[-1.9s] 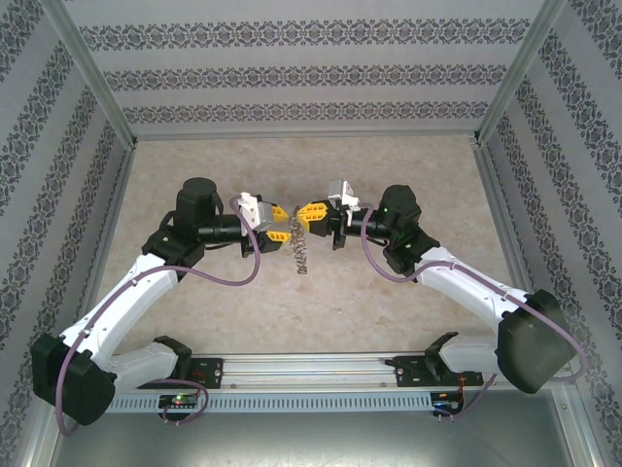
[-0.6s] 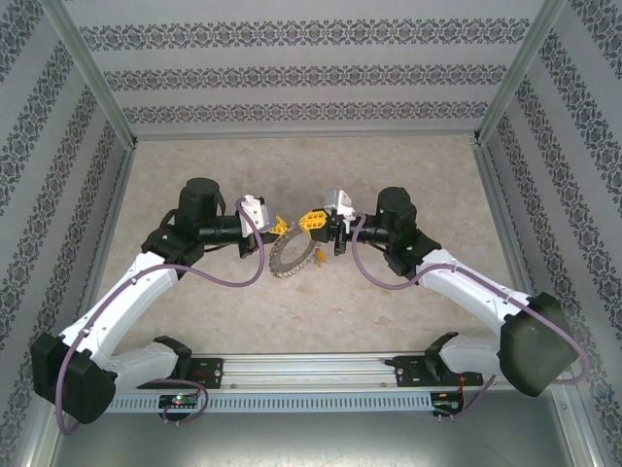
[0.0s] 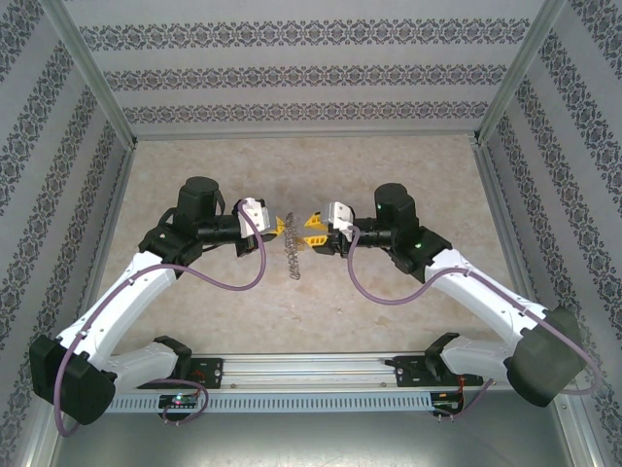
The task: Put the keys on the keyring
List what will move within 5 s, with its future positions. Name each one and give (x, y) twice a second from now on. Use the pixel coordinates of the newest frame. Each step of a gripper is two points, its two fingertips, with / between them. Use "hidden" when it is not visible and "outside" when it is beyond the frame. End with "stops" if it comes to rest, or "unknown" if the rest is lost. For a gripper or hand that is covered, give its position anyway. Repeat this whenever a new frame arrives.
metal disc keyring with small rings: (292, 246) (287, 242) (292, 249) (296, 256) (298, 265) (302, 267) (294, 267) (287, 278) (294, 273) (295, 281) (297, 289)
key with yellow tag: (299, 245) hidden hidden (277, 268) (277, 271) (287, 276) (274, 271) (273, 277) (279, 283) (276, 280) (280, 291)
robot's left gripper: (283, 227)/(283, 227) (283, 230)/(283, 230) (285, 234)/(285, 234) (287, 244)/(287, 244) (289, 248)/(289, 248) (289, 249)/(289, 249) (282, 246)/(282, 246) (276, 258)/(276, 258) (280, 257)/(280, 257) (284, 264)/(284, 264) (286, 269)/(286, 269)
robot's right gripper: (304, 240)/(305, 228) (301, 236)/(301, 221) (301, 235)/(298, 221) (299, 236)/(296, 225) (298, 250)/(293, 240) (295, 247)/(295, 246) (295, 242)/(295, 241) (299, 231)/(299, 230) (297, 254)/(294, 244) (293, 260)/(287, 248) (296, 277)/(288, 265)

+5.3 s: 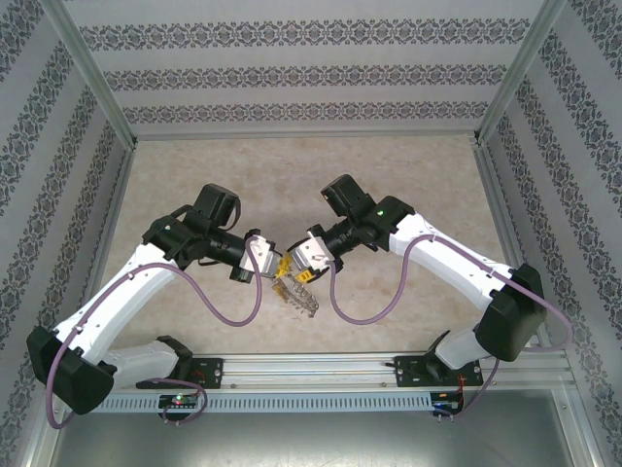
metal disc keyring with small rings: (296, 291) (295, 293) (295, 293) (295, 281) (294, 272) (289, 270) (285, 272) (281, 274) (293, 262) (298, 255) (305, 250)
key with yellow tag: (280, 290) (280, 284) (285, 278) (287, 283) (290, 277) hidden hidden hidden (304, 260) (314, 251) (323, 256)
robot's left gripper: (287, 271)/(287, 271) (289, 269)/(289, 269) (288, 267)/(288, 267) (281, 262)/(281, 262) (281, 260)/(281, 260) (278, 255)/(278, 255) (273, 251)/(273, 251) (274, 250)/(274, 250) (286, 238)/(286, 238) (299, 234)/(299, 234) (306, 231)/(306, 231)
robot's right gripper: (296, 278)/(288, 265) (296, 278)/(290, 268) (294, 272)/(292, 269) (294, 258)/(293, 258) (291, 256)/(290, 255) (286, 251)/(286, 250) (283, 255)/(283, 254) (281, 256)/(281, 254) (303, 242)/(302, 230) (308, 200)/(317, 194) (304, 204)/(312, 207)

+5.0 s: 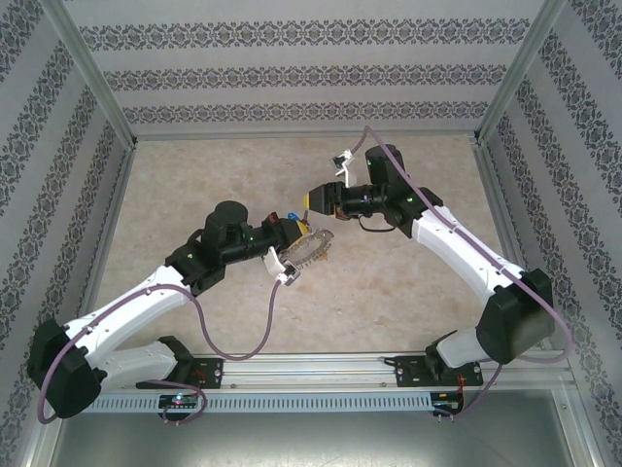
metal disc keyring with small rings: (305, 250) (312, 249) (310, 248) (310, 235) (312, 219) (311, 203) (308, 188) (309, 186) (288, 212) (243, 207) (248, 219)
key with yellow tag: (323, 256) (335, 263) (330, 267) (327, 262) (326, 254) (317, 241) (302, 224) (294, 221) (277, 242) hidden (226, 238)
key with blue tag: (297, 216) (298, 212) (298, 211) hidden hidden hidden hidden (316, 168) (288, 194) hidden (294, 248)
robot's left gripper: (306, 231)/(306, 231) (308, 225)/(308, 225) (308, 224)/(308, 224) (309, 201)/(301, 228) (271, 175)/(288, 214) (234, 146)/(264, 173) (230, 175)/(261, 186) (214, 181)/(248, 187) (202, 186)/(237, 186) (174, 187)/(210, 180) (179, 207)/(213, 197)
robot's right gripper: (304, 204)/(313, 207) (302, 213)/(305, 214) (302, 209)/(302, 209) (306, 200)/(307, 200) (309, 187)/(309, 186) (316, 149)/(317, 148) (315, 162)/(316, 161) (311, 138)/(311, 138) (288, 182)/(289, 182) (231, 165)/(231, 165) (271, 226)/(271, 226)

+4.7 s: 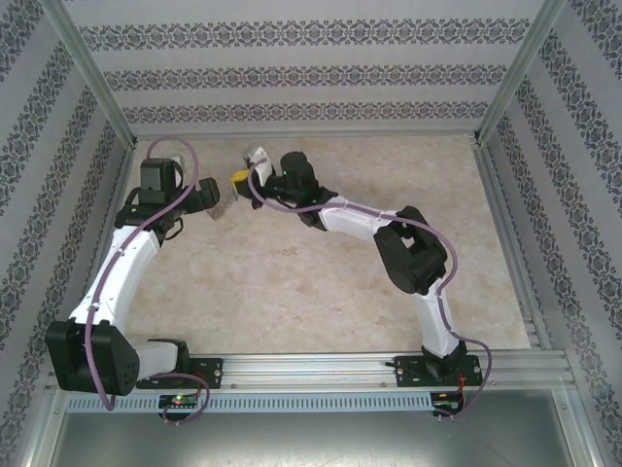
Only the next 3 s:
metal disc keyring with small rings: (224, 201) (263, 232) stops
robot's left gripper: (175, 197)/(210, 188) (183, 213)/(216, 203) (179, 218)/(212, 208) (164, 205)/(203, 206) (188, 219)/(221, 223) stops
robot's right gripper: (233, 179)/(233, 179) (287, 227)/(291, 223) (323, 238)/(336, 226) (397, 202)/(436, 194) (397, 229)/(429, 227) (404, 211)/(437, 212) (401, 212)/(434, 213)

